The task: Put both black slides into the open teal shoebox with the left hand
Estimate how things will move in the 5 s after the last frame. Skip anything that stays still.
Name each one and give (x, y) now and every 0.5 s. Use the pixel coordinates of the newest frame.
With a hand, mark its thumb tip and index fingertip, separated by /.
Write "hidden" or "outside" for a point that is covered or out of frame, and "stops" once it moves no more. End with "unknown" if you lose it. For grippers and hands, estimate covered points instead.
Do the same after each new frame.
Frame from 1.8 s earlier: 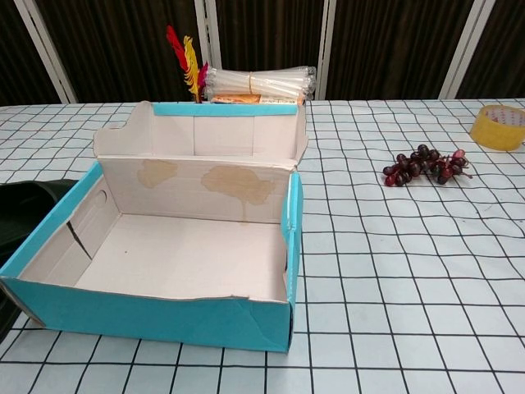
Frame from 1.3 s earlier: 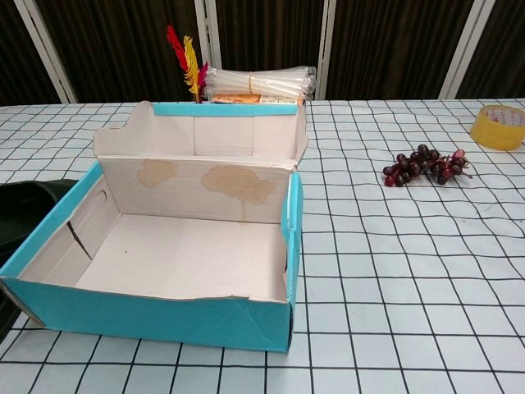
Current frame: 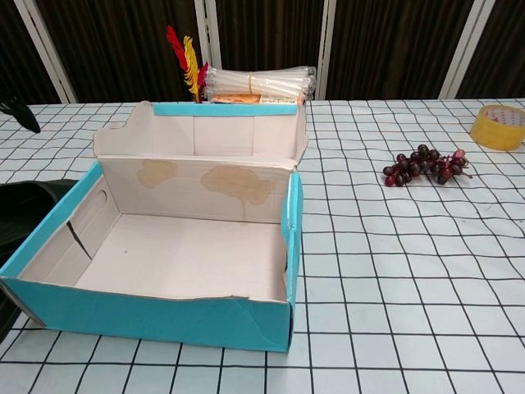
black slide sandal: (18, 218) (18, 218) (18, 218) (18, 218) (18, 218) (18, 218) (18, 217) (15, 183) (3, 71) (32, 2) (106, 35)
left robot hand: (0, 160)/(38, 131) (3, 195)/(65, 158) (21, 206)/(89, 166) (29, 209)/(93, 167) (39, 219)/(98, 178) (43, 221)/(89, 182) (23, 217)/(80, 182) (20, 198)/(71, 174) outside outside outside

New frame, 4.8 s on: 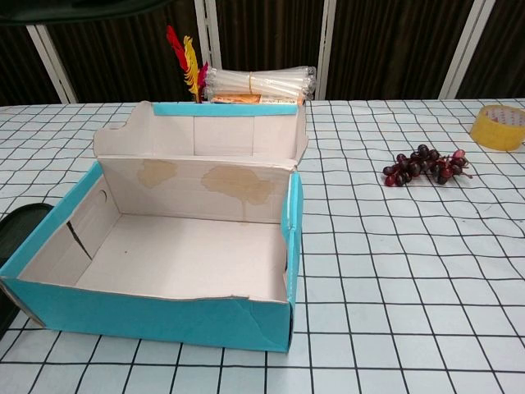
black slide sandal: (70, 2) (160, 86) (180, 120) (199, 125) (206, 161) (205, 185) (202, 203) (191, 218) (183, 224) (175, 232) (168, 237)
teal shoebox: (168, 234) (168, 234) (168, 234) (168, 234) (168, 234) (168, 234) (170, 233) (171, 232) (169, 234) (161, 235) (156, 234)
left robot hand: outside (144, 87)/(258, 43) (169, 129)/(272, 95) (185, 144)/(289, 128) (189, 178)/(289, 165) (189, 203)/(283, 188) (186, 215)/(279, 198) (178, 227)/(269, 207) (174, 230)/(262, 209) (172, 241)/(258, 222) (171, 249)/(256, 233)

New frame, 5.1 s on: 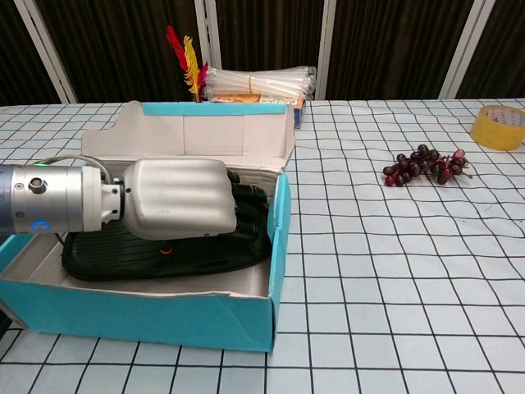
left robot hand: (171, 250)/(256, 235) (171, 240)/(254, 226) (162, 236)/(262, 218) (149, 205)/(244, 185) (75, 151)/(161, 109) (0, 168)/(20, 126) outside outside outside outside outside

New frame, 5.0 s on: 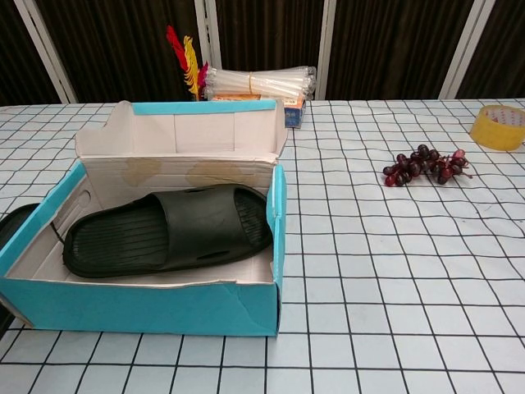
black slide sandal: (3, 264) (3, 264) (3, 261) (2, 234) hidden (21, 29) (89, 138) (134, 218) (119, 234) (123, 249) (147, 245)
left robot hand: outside outside outside outside outside outside outside (21, 233)/(111, 221) (11, 249)/(101, 238) (32, 253)/(126, 242) (64, 260)/(153, 255)

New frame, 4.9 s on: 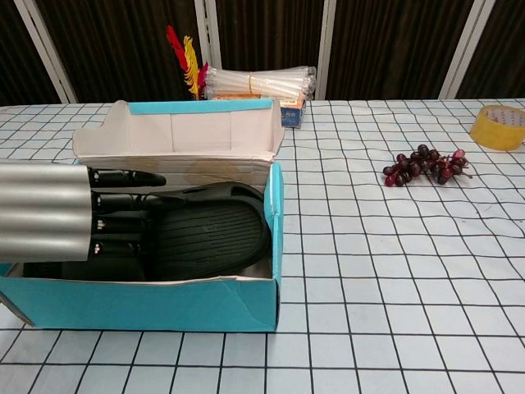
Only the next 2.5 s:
black slide sandal: (167, 227) (170, 223) (175, 220) stops
black slide sandal: (146, 245) (153, 245) (155, 238) stops
left robot hand: (62, 256)/(151, 250) (73, 268)/(159, 268) (70, 254)/(165, 248) (49, 250)/(160, 236) (23, 235)/(152, 216) outside

